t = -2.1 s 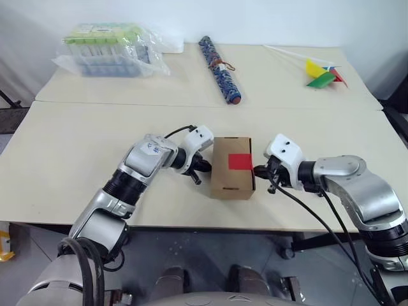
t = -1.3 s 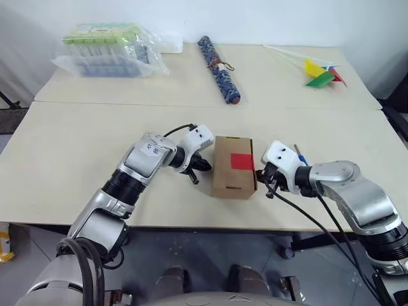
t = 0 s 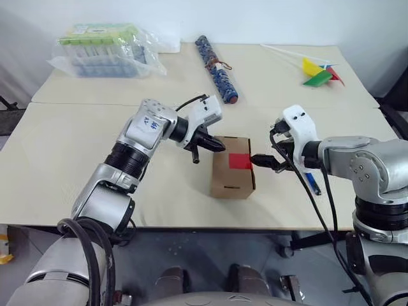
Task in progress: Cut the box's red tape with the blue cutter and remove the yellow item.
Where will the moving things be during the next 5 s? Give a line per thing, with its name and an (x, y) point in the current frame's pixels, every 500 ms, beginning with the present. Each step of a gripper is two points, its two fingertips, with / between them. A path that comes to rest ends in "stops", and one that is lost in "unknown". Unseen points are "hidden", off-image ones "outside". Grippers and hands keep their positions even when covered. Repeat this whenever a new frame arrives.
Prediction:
cardboard box with red tape: (233, 167) (234, 167) (239, 169) (240, 170) (238, 169) (240, 169) (242, 170) (242, 170) (242, 169) (244, 166) (247, 161)
left gripper: (226, 149)/(225, 147) (226, 152)/(225, 150) (227, 157)/(226, 155) (226, 162)/(225, 160) (222, 162)/(222, 160) (225, 163)/(224, 161) stops
right gripper: (250, 159)/(251, 157) (252, 163)/(252, 161) (256, 175)/(257, 173) (259, 188)/(259, 186) (268, 188)/(268, 186) (268, 171)/(269, 169) (261, 164)/(261, 163) (258, 174)/(258, 172) (256, 179)/(257, 177) (257, 171)/(257, 169) (262, 160)/(263, 158)

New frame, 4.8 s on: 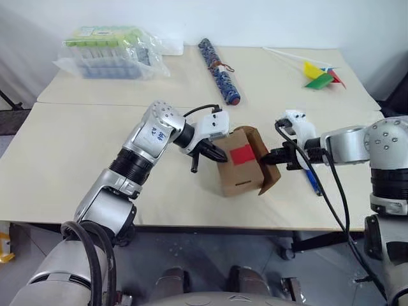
cardboard box with red tape: (247, 162) (249, 160) (241, 152) (238, 151) (238, 151) (240, 151) (246, 153) (249, 157) (249, 162) (237, 175) (238, 178)
left gripper: (228, 161)/(227, 159) (228, 161)/(227, 159) (216, 162)/(215, 160) (210, 161)/(209, 159) (222, 152)/(221, 150) (228, 149)/(228, 147) (221, 149)/(220, 147) (213, 149)/(212, 147) (208, 150)/(208, 148) (191, 168)/(191, 166) (187, 138)/(187, 136)
right gripper: (260, 161)/(261, 159) (264, 159)/(265, 157) (251, 142)/(252, 140) (247, 144)/(248, 142) (247, 145)/(248, 143) (248, 145)/(250, 143) (261, 149)/(262, 147) (270, 158)/(271, 156) (272, 170)/(273, 168) (267, 180)/(269, 178) (264, 181)/(265, 179)

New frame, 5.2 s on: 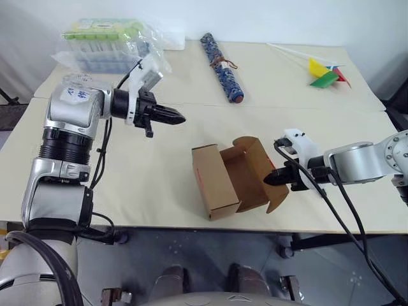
left gripper: (186, 120)/(185, 119) (207, 167)/(207, 165) (200, 170)/(199, 168) (200, 169)/(199, 167) (200, 169)/(199, 167) (177, 188)/(177, 186) (184, 180)/(184, 178) (208, 140)/(208, 138) (219, 162)/(219, 160) (210, 174)/(209, 172) (186, 177)/(186, 175)

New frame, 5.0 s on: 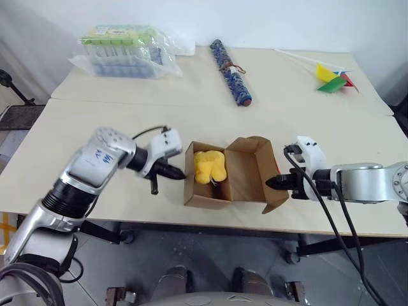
cardboard box with red tape: (235, 175) (238, 175) (240, 174) (241, 170) (239, 167) (234, 167) (233, 171) (236, 172) (241, 170) stops
left gripper: (186, 177)/(186, 175) (187, 168)/(187, 166) (196, 151)/(195, 149) (217, 159)/(217, 157) (209, 161)/(209, 159) (191, 168)/(190, 166) (191, 177)/(191, 175) (192, 178)/(191, 176) (192, 178)/(191, 176) (180, 174)/(180, 171) (195, 140)/(187, 122)
right gripper: (265, 184)/(266, 182) (264, 182)/(266, 180) (264, 179)/(265, 177) (263, 173)/(265, 171) (263, 166)/(264, 164) (266, 169)/(268, 168) (260, 180)/(262, 179) (261, 182)/(268, 179) (261, 181)/(280, 170) (291, 164)/(312, 143) (270, 164)/(288, 137)

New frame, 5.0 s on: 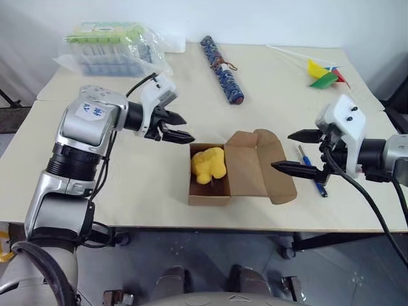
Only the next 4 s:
cardboard box with red tape: (241, 170) (242, 170) (240, 169) (239, 171) (237, 171) (236, 171) stops
yellow plush keychain: (208, 164) (211, 164) (208, 165) (215, 158) (171, 149) (126, 140) (113, 145) (124, 142) (131, 129)
left gripper: (195, 140)/(187, 122) (210, 171)/(210, 146) (206, 174)/(210, 156) (216, 157)/(216, 152) (172, 156)/(171, 144) (129, 154)/(127, 136) (120, 151)/(107, 139) (132, 145)/(109, 130) (158, 175)/(141, 142)
right gripper: (270, 164)/(288, 137) (265, 179)/(284, 154) (266, 182)/(288, 156) (270, 180)/(290, 156) (256, 159)/(271, 133) (242, 138)/(252, 110) (241, 140)/(247, 112) (236, 120)/(245, 92) (259, 136)/(268, 110)

